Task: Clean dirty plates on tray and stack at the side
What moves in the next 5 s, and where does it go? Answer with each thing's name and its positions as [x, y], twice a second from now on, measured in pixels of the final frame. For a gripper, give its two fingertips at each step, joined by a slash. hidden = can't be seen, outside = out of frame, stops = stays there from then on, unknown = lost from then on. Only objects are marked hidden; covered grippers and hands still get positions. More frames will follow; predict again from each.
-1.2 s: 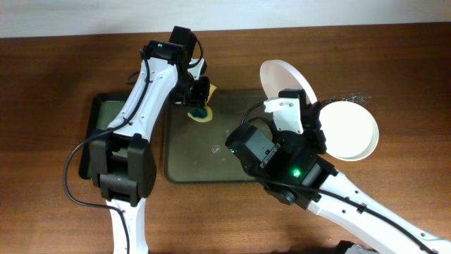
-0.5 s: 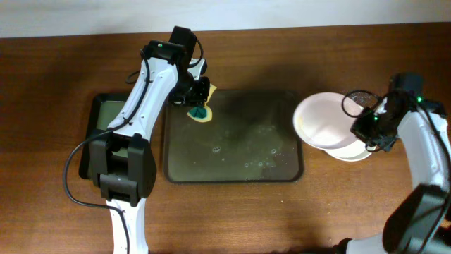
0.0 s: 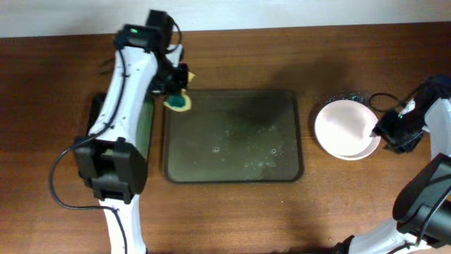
green and yellow sponge: [180, 93] [147, 115] [125, 129] stops
pale pink plate: [346, 128] [350, 131] [354, 135] [357, 137] [361, 142] [366, 149] [369, 155] stops
white plate: [348, 131] [353, 133] [357, 137] [360, 140] [365, 145] [369, 151] [373, 157] stops
robot's left gripper: [182, 94]/[182, 94] [116, 117]/[116, 117] [98, 88]/[134, 84] [108, 71]/[142, 64] [109, 71]/[142, 64] [109, 71]/[142, 64] [109, 71]/[142, 64] [83, 63]/[128, 67] [118, 142]/[158, 154] [121, 156]/[158, 165] [121, 156]/[158, 165]
robot's right gripper: [370, 137]/[381, 146] [318, 106]/[345, 113] [325, 103]/[363, 112] [369, 157]/[421, 163] [323, 142]/[366, 132] [304, 159]/[339, 149] stops

